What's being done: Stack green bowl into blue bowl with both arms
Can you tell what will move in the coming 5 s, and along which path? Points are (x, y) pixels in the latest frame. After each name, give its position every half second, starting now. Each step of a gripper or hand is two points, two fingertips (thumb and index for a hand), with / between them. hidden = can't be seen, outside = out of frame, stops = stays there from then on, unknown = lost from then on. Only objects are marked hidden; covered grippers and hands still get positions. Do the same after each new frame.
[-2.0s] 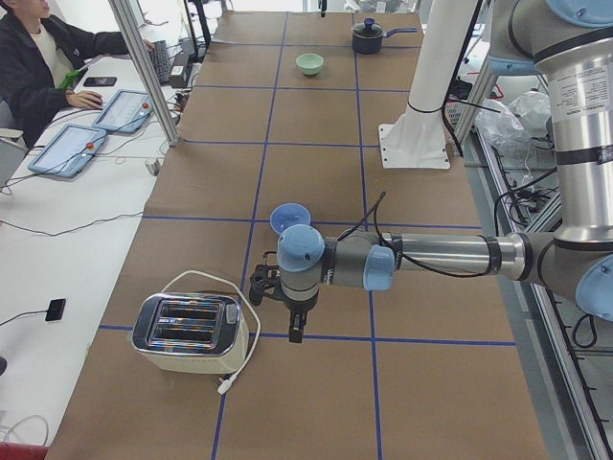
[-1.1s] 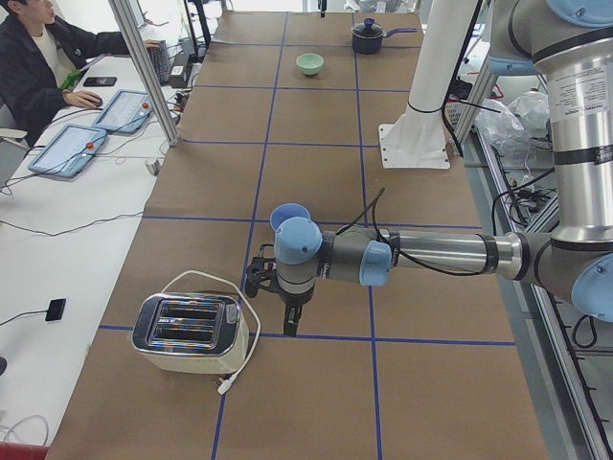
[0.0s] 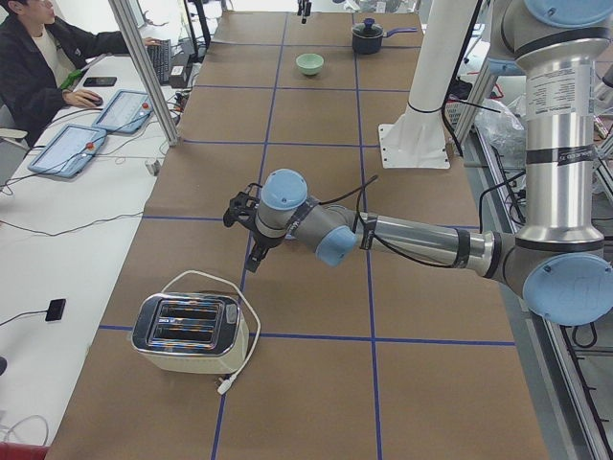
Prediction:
blue bowl: (290, 219) (290, 221) (289, 216) (287, 197) (286, 179) (290, 163) (298, 148) (304, 136) stops
hand on the right: (150, 44)/(159, 42) (150, 44)/(159, 42) (150, 44)/(159, 43) (151, 45)/(159, 44) (151, 45)/(160, 45) (151, 46)/(160, 45) (151, 46)/(161, 46) (151, 47)/(161, 46) (149, 45)/(157, 44) (145, 42)/(151, 40) (142, 39)/(146, 37)
robot's left gripper: (254, 266)/(269, 239) (275, 257)/(284, 233) (279, 248)/(287, 230) (284, 238)/(285, 235) (281, 206)/(282, 206) (291, 160)/(291, 160) (298, 146)/(298, 145) (302, 147)/(302, 147) (304, 148)/(305, 144) (293, 152)/(299, 137) (270, 189)/(283, 172)

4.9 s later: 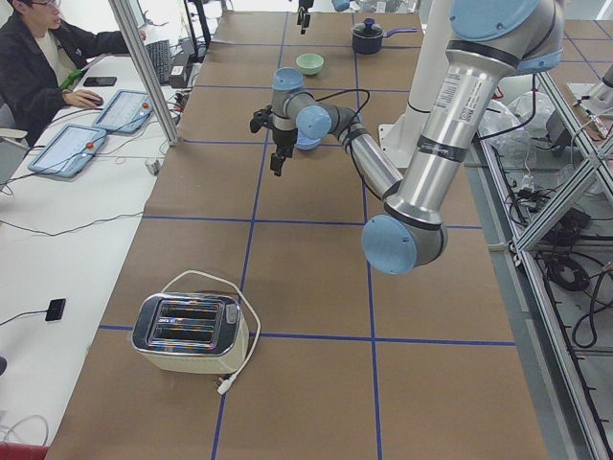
green bowl: (309, 64) (309, 64) (309, 64) (309, 64) (308, 64) (302, 65) (296, 66) (281, 76) (294, 106) (302, 122) (304, 126)
robot's left gripper: (277, 178)/(288, 161) (252, 257)/(271, 234) (276, 326)/(290, 293) (282, 333)/(296, 299) stops
robot's right gripper: (303, 33)/(299, 25) (302, 33)/(299, 25) (303, 36)/(299, 27) (306, 48)/(301, 40) (311, 58)/(305, 50) (307, 57)/(306, 56) (297, 57)/(297, 56) (281, 69)/(281, 68) (294, 99)/(294, 99) (312, 118)/(313, 118) (313, 120)/(313, 119)

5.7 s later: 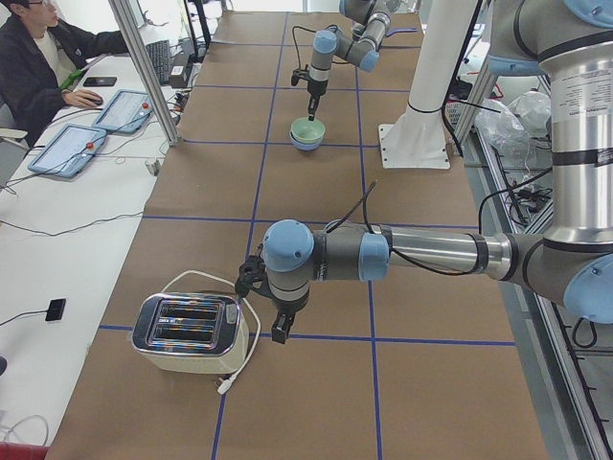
robot's right gripper: (311, 120)/(311, 119) (311, 121)/(311, 121) (310, 122)/(310, 122) (302, 120)/(304, 116) (284, 96)/(287, 85) (272, 55)/(272, 45) (288, 26)/(285, 17) (310, 9)/(310, 0) (315, 7)/outside stops

